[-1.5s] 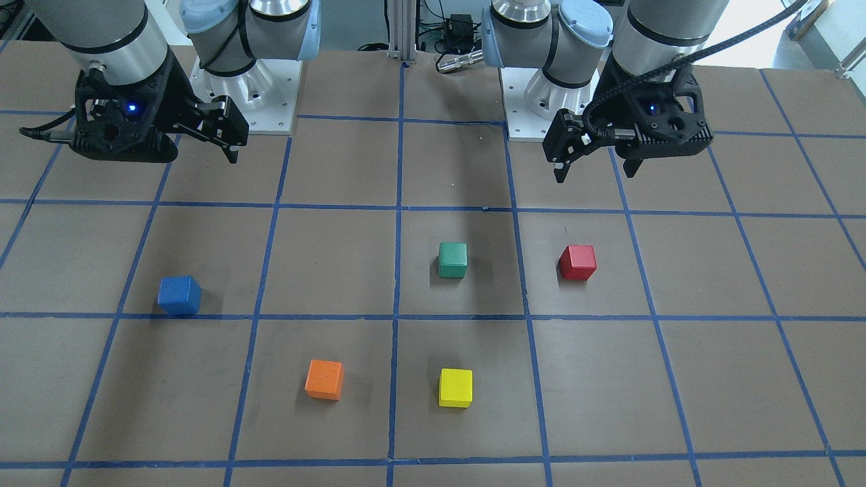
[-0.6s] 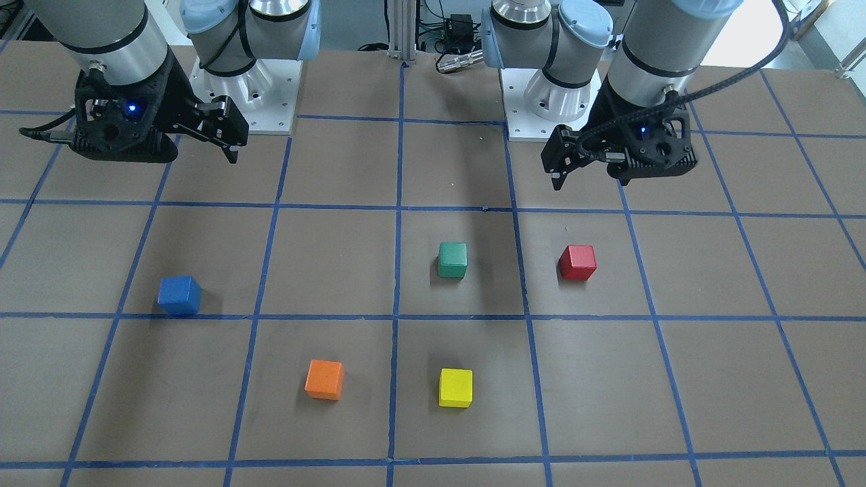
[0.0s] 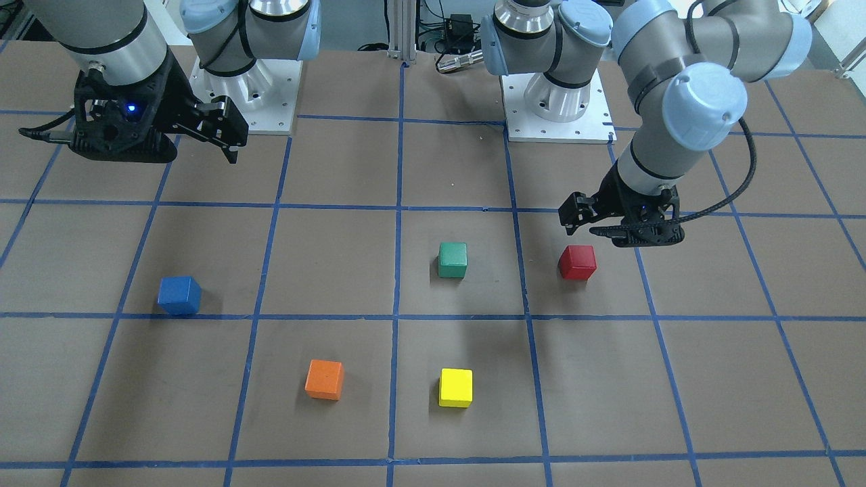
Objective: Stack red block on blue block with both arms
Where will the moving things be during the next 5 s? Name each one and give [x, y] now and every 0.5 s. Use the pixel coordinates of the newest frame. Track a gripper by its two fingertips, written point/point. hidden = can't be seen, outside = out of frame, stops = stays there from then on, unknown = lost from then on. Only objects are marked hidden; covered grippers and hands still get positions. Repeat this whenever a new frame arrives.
red block: [578, 262] [579, 265] [580, 267] [550, 277] [492, 295] [450, 305] [419, 311] [392, 317] stops
robot's left gripper: [621, 226]/[571, 229] [608, 249]/[563, 251] [596, 257]/[561, 259] [586, 270]/[560, 272] [525, 288]/[497, 291] [429, 300]/[400, 306] [407, 309]/[376, 315] [455, 304]/[404, 312] [584, 257]/[525, 259] [631, 186]/[568, 191] [636, 170]/[573, 179]
robot's right gripper: [232, 158]/[163, 156] [233, 158]/[163, 156] [232, 158]/[163, 156] [233, 158]/[163, 156] [231, 159]/[162, 156] [229, 160]/[160, 157] [228, 161]/[160, 158] [229, 161]/[160, 159] [233, 173]/[163, 171] [263, 221]/[194, 222] [327, 261]/[262, 265]

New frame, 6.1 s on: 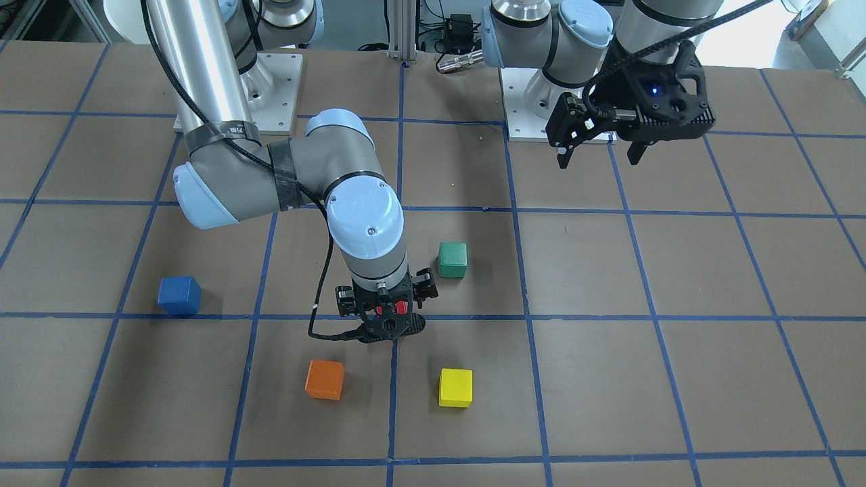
red block: [392, 317] [393, 318] [395, 319] [374, 309] [334, 289] [262, 280] [169, 279] [156, 284] [149, 289] [157, 286] [163, 283]
robot's right gripper: [416, 302]/[365, 312] [419, 309]/[370, 319] [415, 311]/[371, 320] [406, 310]/[378, 316] [374, 291]/[342, 295] [274, 266]/[238, 269] [187, 273]/[151, 276] [161, 291]/[127, 295] [166, 286]/[133, 290] [175, 282]/[143, 287] [181, 278]/[149, 283]

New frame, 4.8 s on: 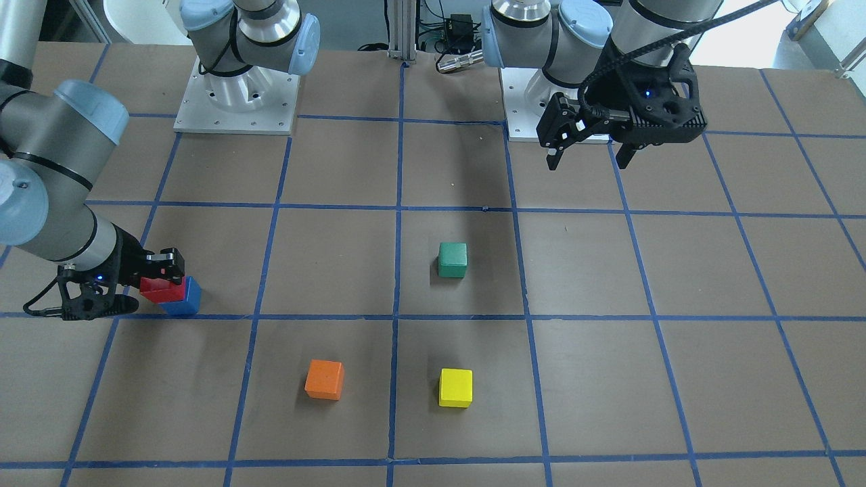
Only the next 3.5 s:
robot's right gripper: [178, 280]/[147, 284] [182, 278]/[150, 282] [188, 275]/[138, 282] [176, 266]/[119, 273] [161, 215]/[98, 217] [224, 189]/[157, 185] [252, 182]/[186, 179] [255, 183]/[188, 181]

